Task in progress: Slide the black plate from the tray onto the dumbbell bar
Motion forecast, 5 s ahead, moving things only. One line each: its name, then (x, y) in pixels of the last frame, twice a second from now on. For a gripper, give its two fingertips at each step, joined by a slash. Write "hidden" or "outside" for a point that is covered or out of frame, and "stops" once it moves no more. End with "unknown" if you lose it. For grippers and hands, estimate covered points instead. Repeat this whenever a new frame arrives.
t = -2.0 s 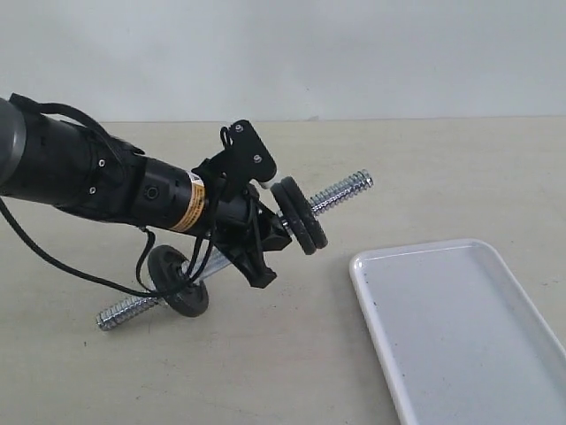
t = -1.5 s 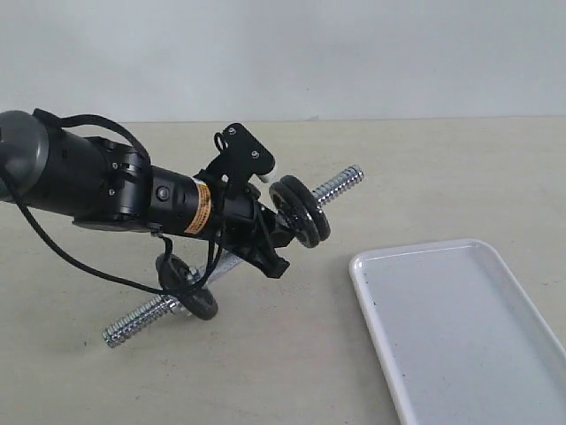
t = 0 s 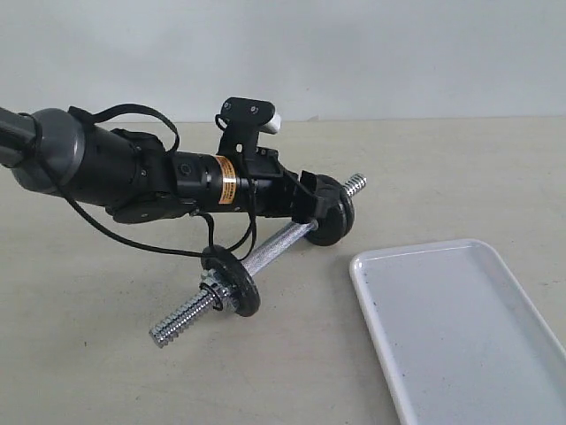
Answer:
robot's left gripper: (291, 191)/(329, 204) (291, 188)/(329, 202) outside/(286, 19) outside outside outside outside outside outside stops

